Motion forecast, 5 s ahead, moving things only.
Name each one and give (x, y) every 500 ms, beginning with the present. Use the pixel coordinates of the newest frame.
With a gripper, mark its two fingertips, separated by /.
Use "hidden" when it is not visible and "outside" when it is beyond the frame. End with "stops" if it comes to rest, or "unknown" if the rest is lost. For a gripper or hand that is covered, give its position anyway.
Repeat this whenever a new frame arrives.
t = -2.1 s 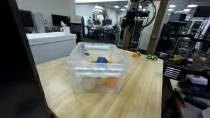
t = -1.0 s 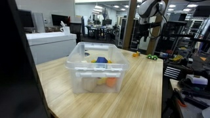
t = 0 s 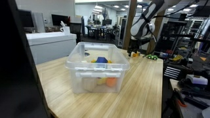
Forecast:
gripper: (135, 53)/(130, 56) (132, 53)/(127, 55) (135, 52)/(128, 55) (137, 53)/(131, 56) (137, 53)/(131, 56) (138, 54)/(133, 57) (137, 56)/(135, 57) (136, 56)/(136, 57) (138, 55)/(134, 57) (137, 54)/(132, 57) (136, 53)/(131, 57)

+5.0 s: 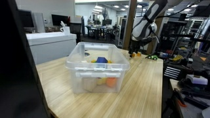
small orange block: (133, 55) (133, 55) (140, 57) (143, 58) stops
gripper: (136, 53)/(131, 57) (136, 53)/(131, 56) (133, 54)/(131, 55) (129, 49)/(129, 50) (137, 51)/(133, 52) (140, 52)/(134, 55) (142, 51)/(136, 55) (145, 52)/(140, 56) (148, 54)/(143, 57) (148, 56)/(144, 60) (146, 58)/(141, 61)

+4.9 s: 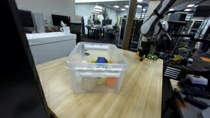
small orange block: (143, 58) (142, 58) (141, 56) (138, 51) (131, 38) (127, 36) (119, 40) (105, 60) (100, 68) stops
gripper: (146, 58)/(141, 61) (144, 58)/(139, 61) (141, 58)/(139, 60) (138, 53)/(136, 54) (130, 37)/(127, 38) (124, 32)/(122, 32) (118, 42)/(116, 43) (110, 45)/(107, 47) (111, 34)/(105, 35) (122, 35)/(115, 36) (132, 40)/(126, 42)

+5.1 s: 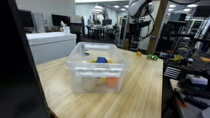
gripper: (135, 40)/(129, 43) (141, 41)/(135, 44) (141, 41)/(134, 44) (146, 43)/(138, 46) (148, 50)/(140, 51) (145, 51)/(137, 52) (142, 51)/(134, 51) (140, 52)/(132, 51) (140, 49)/(132, 48) (143, 51)/(136, 51) (142, 55)/(134, 54)

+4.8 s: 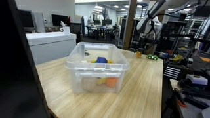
orange toy piece: (139, 54) (139, 54) (138, 54) (136, 52) (130, 45) (122, 37) (118, 35) (111, 40) (100, 52) (91, 63) (91, 63)
gripper: (142, 53)/(135, 53) (142, 55)/(134, 55) (140, 55)/(135, 54) (139, 54)/(136, 54) (128, 45)/(125, 45) (121, 36)/(118, 34) (120, 39)/(117, 37) (112, 43)/(109, 43) (113, 40)/(108, 38) (122, 38)/(116, 36) (133, 45)/(126, 43)

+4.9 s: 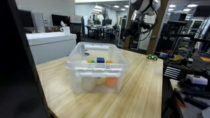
green toy car: (152, 57) (152, 57) (152, 57) (152, 57) (152, 57) (152, 57) (152, 57) (152, 57) (146, 57) (139, 57) (132, 57)
gripper: (130, 44)/(123, 42) (140, 45)/(133, 44) (147, 44)/(140, 44) (149, 46)/(142, 45) (152, 46)/(144, 46) (153, 49)/(146, 49) (154, 53)/(146, 53) (152, 56)/(144, 56) (146, 56)/(138, 56) (138, 56)/(131, 55) (130, 57)/(123, 54)

